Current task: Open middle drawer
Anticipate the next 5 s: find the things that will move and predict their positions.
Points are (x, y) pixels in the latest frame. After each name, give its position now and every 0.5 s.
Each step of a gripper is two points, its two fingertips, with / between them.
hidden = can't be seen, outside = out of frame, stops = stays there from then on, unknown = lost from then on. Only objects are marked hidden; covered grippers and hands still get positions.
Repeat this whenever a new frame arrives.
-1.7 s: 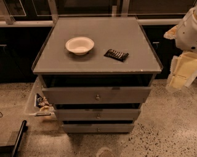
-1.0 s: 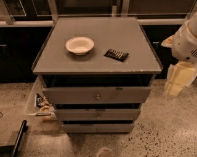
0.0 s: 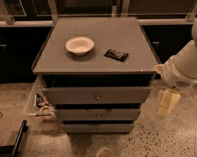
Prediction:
robot gripper: (153, 68)/(160, 117) (143, 83)/(151, 127) (138, 90)/(145, 132) (134, 96)/(142, 136) (129, 105)/(136, 141) (124, 109)/(132, 145) (121, 110)/(129, 145) (120, 109)/(127, 143) (119, 107)/(125, 140) (118, 106)/(122, 137) (118, 104)/(121, 134)

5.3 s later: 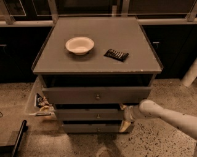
gray drawer with round knob: (98, 112) (98, 112) (98, 112) (97, 112) (97, 114) (97, 115) (97, 115) (97, 116) (97, 119) (97, 122) (97, 123)
robot gripper: (119, 103)/(120, 132) (119, 103)/(120, 131) (118, 103)/(118, 129) (117, 105)/(116, 125) (115, 109)/(115, 119) (115, 110)/(115, 120) (115, 110)/(115, 120) (117, 112)/(117, 122) (121, 117)/(123, 129) (123, 123)/(124, 133) (124, 125)/(125, 135)

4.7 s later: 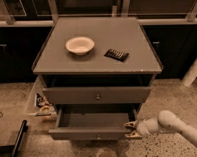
gray drawer with round knob: (97, 123) (97, 123) (97, 125) (97, 125) (97, 126) (97, 127) (97, 127) (97, 127) (97, 128) stops
robot gripper: (124, 125)/(125, 135) (124, 125)/(125, 135) (126, 128)/(128, 145) (127, 129)/(128, 141) (128, 130)/(129, 141) (128, 132)/(129, 142) (128, 132)/(129, 142) (127, 132)/(130, 146) (128, 133)/(131, 148) (130, 135)/(132, 147) (130, 136)/(132, 149)

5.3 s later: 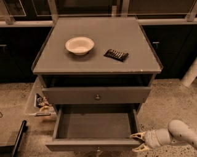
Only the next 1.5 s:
robot gripper: (130, 136)/(132, 150) (131, 131)/(143, 155) (131, 128)/(147, 156) (130, 126)/(147, 156)

